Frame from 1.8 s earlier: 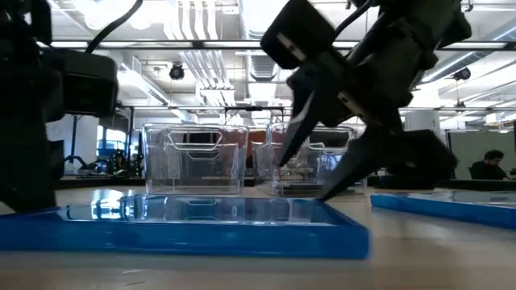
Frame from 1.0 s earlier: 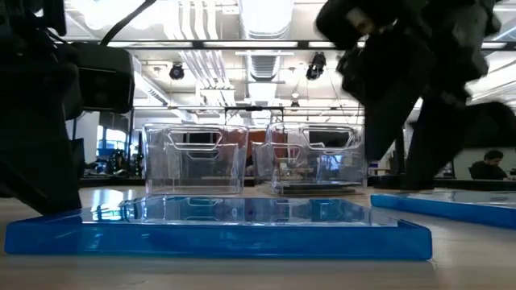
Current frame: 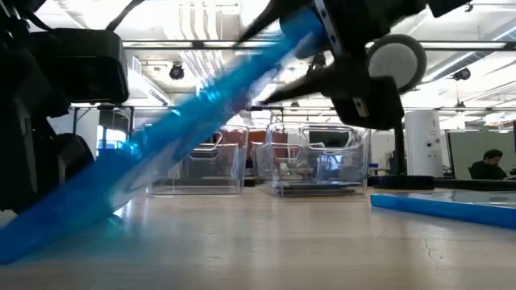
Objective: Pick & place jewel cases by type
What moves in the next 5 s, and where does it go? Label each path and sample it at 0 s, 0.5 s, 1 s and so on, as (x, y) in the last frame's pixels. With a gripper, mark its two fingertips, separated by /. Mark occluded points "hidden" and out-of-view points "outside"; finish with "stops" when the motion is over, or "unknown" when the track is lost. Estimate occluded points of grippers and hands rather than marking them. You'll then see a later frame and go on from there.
blue plastic disc case: (157, 143) (187, 137) (226, 84) (222, 5) (181, 3) (165, 3) (176, 5) (194, 5) (198, 40) (199, 82) (200, 125)
robot's left gripper: (42, 271)/(22, 264) (71, 254)/(56, 242) (19, 170)/(10, 149) (117, 46)/(118, 22) (145, 31)/outside (137, 19)/outside (154, 24)/outside outside (169, 18)/(169, 18) (177, 38)/(177, 38) (205, 98)/(205, 98)
robot's right gripper: (239, 46)/(265, 96) (239, 97)/(264, 133) (259, 53)/(259, 54) outside outside outside outside outside (300, 8)/(317, 40) (327, 20)/(344, 46) (328, 20)/(345, 47)

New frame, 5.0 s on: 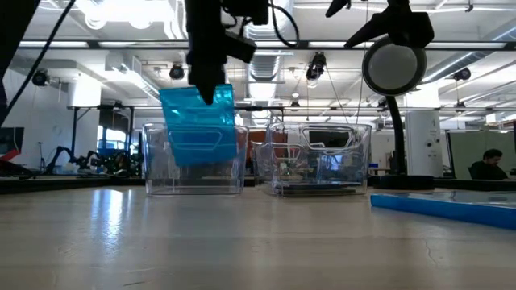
blue plastic disc case: (200, 125) (200, 146) (201, 167) (202, 188) (202, 188) (202, 188) (202, 188) hidden hidden hidden (202, 188)
blue plastic disc case: (472, 206) (472, 206) (472, 206) (472, 206) (463, 208) (440, 213) (370, 222) (323, 184) (276, 147) (254, 124) (242, 103)
robot's left gripper: (205, 98)/(205, 98) (214, 101)/(214, 102) (219, 89)/(219, 89) (208, 110)/(209, 115) outside (173, 96)/(169, 73) (130, 184)/(144, 151) (183, 251)/(202, 213) outside/(149, 276) (204, 222)/(216, 201) (113, 47)/(115, 18)
robot's right gripper: (328, 20)/(345, 47) (332, 22)/(348, 49) (335, 20)/(351, 48) (351, 6)/(365, 40) outside outside (432, 131)/(438, 154) (428, 180)/(468, 241) (267, 100)/(303, 152) (290, 112)/(309, 139) (256, 53)/(256, 54)

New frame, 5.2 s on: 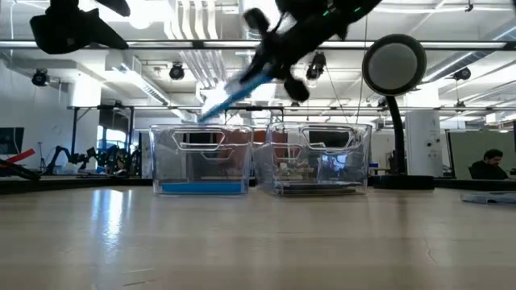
blue plastic disc case: (238, 95) (203, 156) (200, 180) stops
blue plastic disc case: hidden hidden hidden hidden hidden (352, 205) (352, 205) (301, 156) (313, 144) (273, 83) (216, 95)
clear CD jewel case: (498, 197) (498, 197) (498, 197) (498, 197) (490, 199) (477, 201) stops
robot's left gripper: (121, 40)/(126, 13) (112, 64)/(117, 42) (121, 74)/(124, 46) (143, 78)/(146, 44) (145, 91)/(151, 60) (195, 147)/(213, 127) (245, 220)/(264, 209) (210, 264)/(224, 264) (220, 247)/(234, 243) (79, 166)/(62, 158) (73, 109)/(79, 84)
robot's right gripper: (238, 81)/(238, 81) (217, 119)/(230, 130) (362, 62)/(361, 75) outside outside (368, 101)/(396, 123) (392, 200)/(434, 220) (304, 97)/(331, 131) (278, 125)/(306, 156) (288, 37)/(289, 37) (210, 99)/(216, 106)

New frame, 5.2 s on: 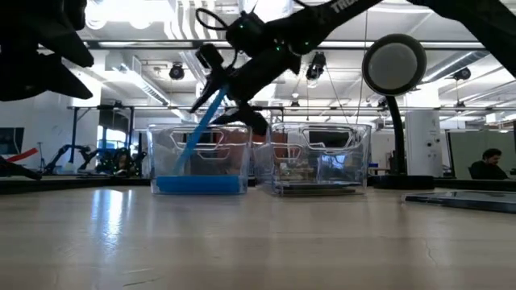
blue plastic disc case: (199, 188) (211, 191) (218, 192) stops
blue plastic disc case: (198, 180) (210, 181) (218, 182) stops
blue plastic disc case: (201, 130) (211, 156) (217, 172) stops
clear CD jewel case: (477, 201) (477, 201) (477, 201) (477, 201) (477, 201) (419, 231) (321, 249) (256, 258) (254, 258) (227, 251) (218, 250)
clear plastic bin: (199, 160) (209, 158) (214, 157) stops
clear plastic bin: (314, 160) (325, 160) (331, 160) stops
robot's left gripper: (85, 89)/(89, 63) (99, 94)/(105, 72) (123, 81)/(130, 54) (162, 98)/(167, 57) (193, 122)/(205, 85) (185, 180)/(203, 151) (279, 230)/(312, 196) (43, 197)/(48, 160) outside/(66, 238) outside outside
robot's right gripper: (191, 110)/(203, 125) (256, 79)/(277, 94) (277, 92)/(300, 105) (480, 139)/outside (492, 190)/outside (391, 185)/(420, 194) (448, 141)/(477, 152) (437, 155)/(499, 205) (348, 194)/outside (240, 14)/(299, 100) (434, 174)/(489, 209)

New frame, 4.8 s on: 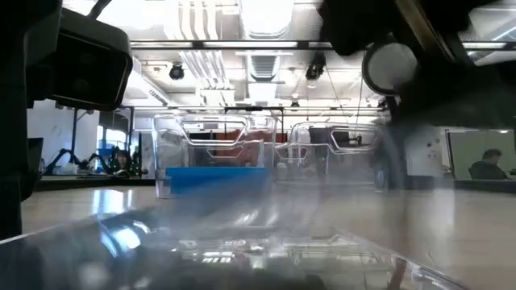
clear CD jewel case: (206, 246) (238, 256) (310, 251) (336, 205) (327, 242) (324, 244) (318, 248) (268, 188) (284, 234) (278, 209) (262, 149)
robot's left gripper: outside outside/(39, 279) (163, 198)/(189, 135) (207, 90)/(225, 27) (144, 205)/(168, 177) (42, 238)/(63, 172) outside/(185, 257) outside/(145, 286) outside/(148, 286) (184, 262)/(207, 213) outside
robot's right gripper: (297, 76)/(357, 146) (380, 152)/(443, 215) (463, 233)/outside outside (485, 222)/outside (377, 201)/(408, 227) (376, 169)/(400, 215) outside/(292, 38) (305, 106)/(336, 143) (304, 210)/(338, 236) (259, 7)/(283, 77)

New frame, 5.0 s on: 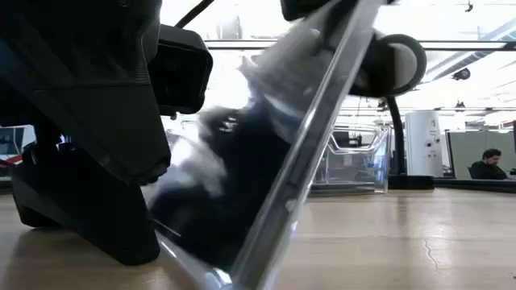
clear CD jewel case: (262, 149) (289, 112) (316, 74) (333, 66) (319, 160) (324, 180) stops
robot's left gripper: outside outside (191, 276)/(199, 245) (80, 219)/(68, 206) (98, 217)/(96, 202) (178, 113)/(184, 85) outside (154, 19)/outside (136, 65)/(126, 44) (136, 96)/(130, 82) (137, 98)/(131, 84)
robot's right gripper: (259, 7)/(283, 77) (241, 42)/(279, 123) (306, 121)/(312, 131) (332, 54)/(333, 55) (314, 121)/(328, 129) (373, 29)/(389, 52) outside outside/(382, 13) (419, 11)/(401, 44) (419, 50)/(404, 74) (410, 58)/(401, 82)

